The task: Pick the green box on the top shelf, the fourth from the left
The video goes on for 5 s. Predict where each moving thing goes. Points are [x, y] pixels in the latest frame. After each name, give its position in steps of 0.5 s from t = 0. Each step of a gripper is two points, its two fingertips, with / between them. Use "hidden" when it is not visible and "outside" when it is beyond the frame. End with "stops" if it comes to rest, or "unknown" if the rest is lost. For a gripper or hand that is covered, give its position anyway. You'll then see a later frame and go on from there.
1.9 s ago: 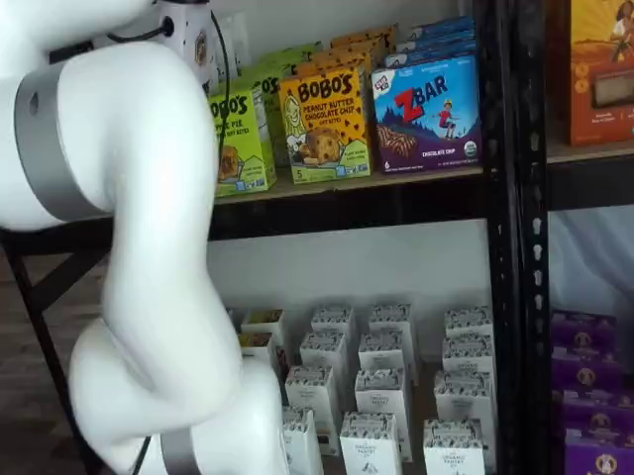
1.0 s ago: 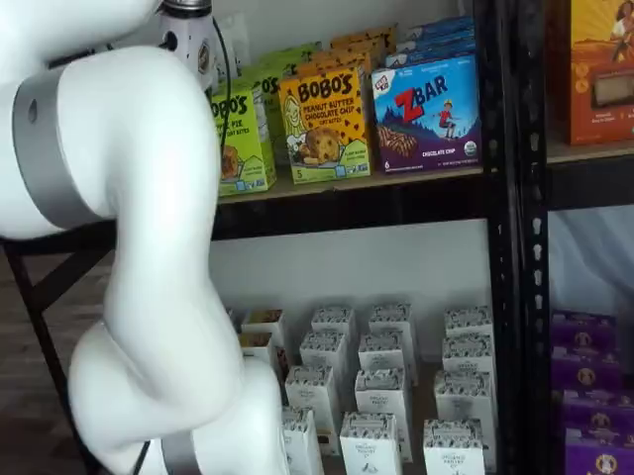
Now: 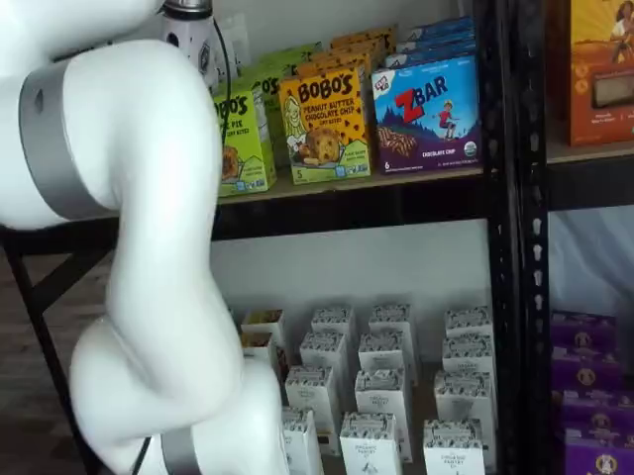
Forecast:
gripper: [182, 164]/[208, 147] [186, 158]/[212, 142] [185, 150]/[211, 135] [187, 138]/[212, 122] [198, 124]/[222, 109] [208, 115]/[230, 100] [220, 108]/[241, 95] [231, 107]/[251, 95] [237, 109]/[257, 97] [239, 113]/[259, 101] [241, 115]/[260, 104]

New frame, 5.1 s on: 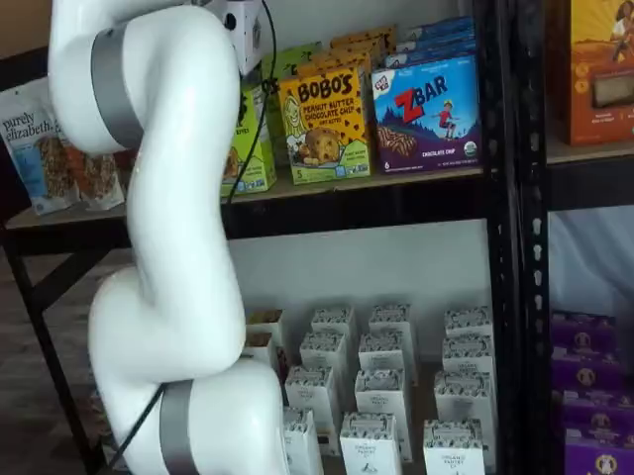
green Bobo's apple pie box: [233, 142] [233, 142] [233, 142] [232, 141] [231, 141] [229, 140] [227, 139] [224, 138] [222, 142] [217, 148] [210, 156]
gripper: [241, 116]/[260, 104] [240, 115]/[257, 104] [238, 113]/[252, 104] [237, 113]/[249, 105] [237, 113]/[248, 106] [234, 112]/[245, 105] [231, 110]/[242, 104] [228, 109]/[238, 102] [225, 113]/[237, 106] [220, 117]/[232, 109] [214, 124]/[227, 116]

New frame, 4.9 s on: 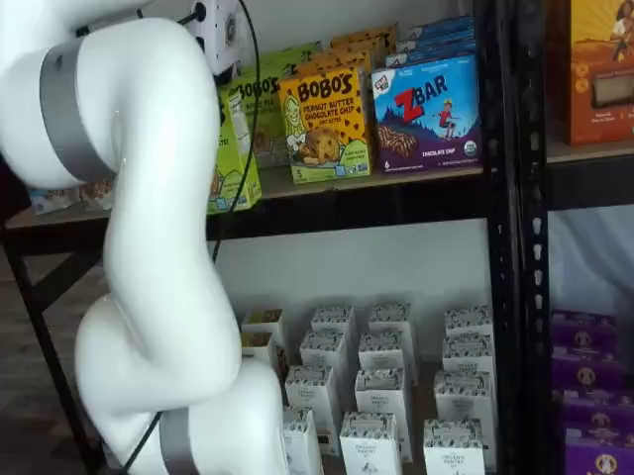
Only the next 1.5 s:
green Bobo's apple pie box: [211, 154] [207, 163] [203, 172] [199, 179]
gripper: [215, 122]/[228, 114] [210, 132]/[223, 124] [205, 143]/[219, 134] [201, 151]/[215, 142]

